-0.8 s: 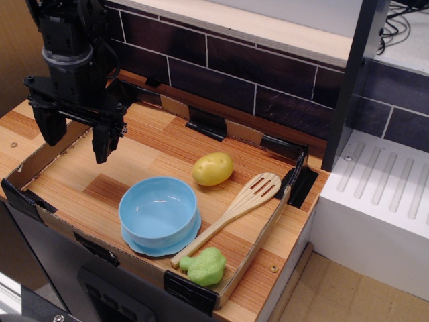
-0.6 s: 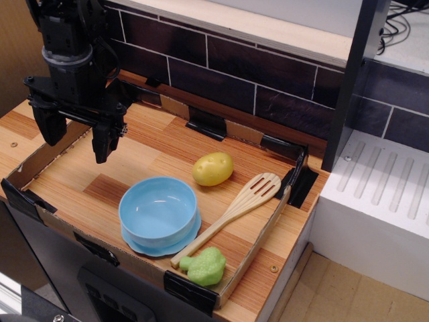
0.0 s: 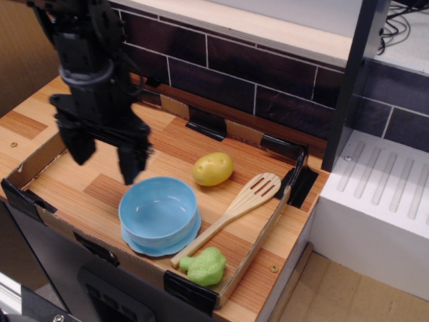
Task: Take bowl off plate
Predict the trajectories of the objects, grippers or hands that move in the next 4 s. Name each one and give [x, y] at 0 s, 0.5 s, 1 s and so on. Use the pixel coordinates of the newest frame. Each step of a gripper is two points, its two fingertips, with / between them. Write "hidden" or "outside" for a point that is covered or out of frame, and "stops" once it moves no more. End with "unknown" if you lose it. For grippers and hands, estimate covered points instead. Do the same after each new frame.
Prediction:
light blue bowl: [158, 212] [158, 212] [158, 212] [158, 213] [151, 193] [143, 168] [135, 143] [133, 133] [134, 133]
black robot gripper: [80, 164]/[129, 184] [101, 184]/[148, 209] [107, 200]/[145, 222] [112, 209]/[130, 219] [109, 192]/[121, 197] [104, 169]/[115, 172] [99, 145]/[108, 147] [92, 128]/[113, 132] [83, 114]/[124, 123]

